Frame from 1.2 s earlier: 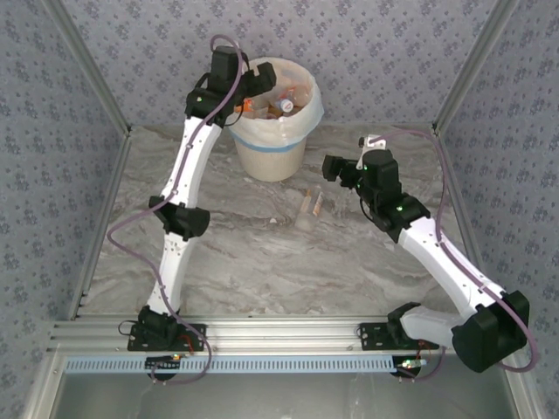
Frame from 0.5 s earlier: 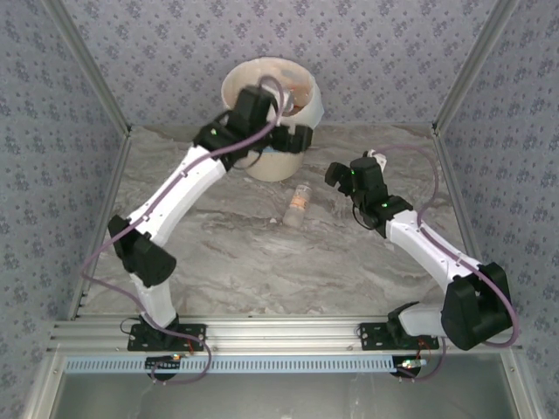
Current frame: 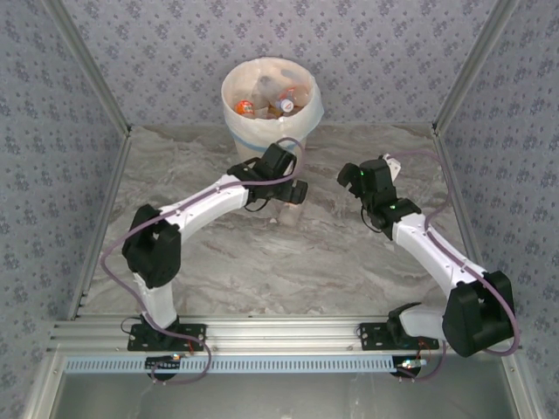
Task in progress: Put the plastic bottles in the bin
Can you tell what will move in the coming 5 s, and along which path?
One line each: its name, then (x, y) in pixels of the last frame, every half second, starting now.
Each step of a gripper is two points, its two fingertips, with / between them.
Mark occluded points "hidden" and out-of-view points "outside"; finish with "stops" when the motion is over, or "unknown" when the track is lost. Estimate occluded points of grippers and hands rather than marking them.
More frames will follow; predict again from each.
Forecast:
clear plastic bottle with orange and white label: (293, 204) (293, 204) (293, 203) (281, 175) (259, 130) (254, 110) (253, 95) (251, 96) (248, 100) stops
robot's left gripper: (270, 183)/(299, 191) (281, 200)/(307, 209) (289, 203)/(304, 209) (294, 177)/(309, 183) (264, 146)/(282, 148) (225, 98)/(243, 94) (233, 78)/(251, 72) (220, 88)/(246, 74) (225, 76)/(254, 65) (211, 56)/(245, 52) (152, 136)/(188, 124)
robot's right gripper: (350, 171)/(376, 188) (351, 173)/(377, 190) (352, 170)/(378, 187) (348, 159)/(375, 172) (334, 158)/(360, 163) (326, 156)/(352, 161) (325, 159)/(352, 164) (326, 159)/(353, 164) (328, 157)/(356, 164) (347, 154)/(376, 165) (371, 168)/(402, 180)

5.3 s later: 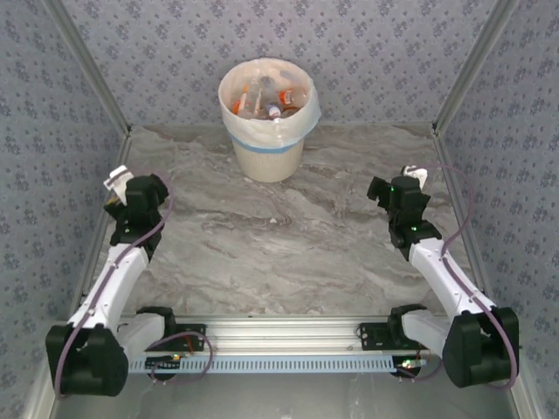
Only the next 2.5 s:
robot's left gripper: (117, 198)/(147, 178) (141, 215)/(170, 204) (156, 203)/(186, 199) stops
robot's right gripper: (381, 181)/(412, 192) (377, 195)/(408, 202) (367, 203)/(397, 203) (375, 207)/(406, 208) (374, 194)/(404, 196) (373, 197)/(403, 198)

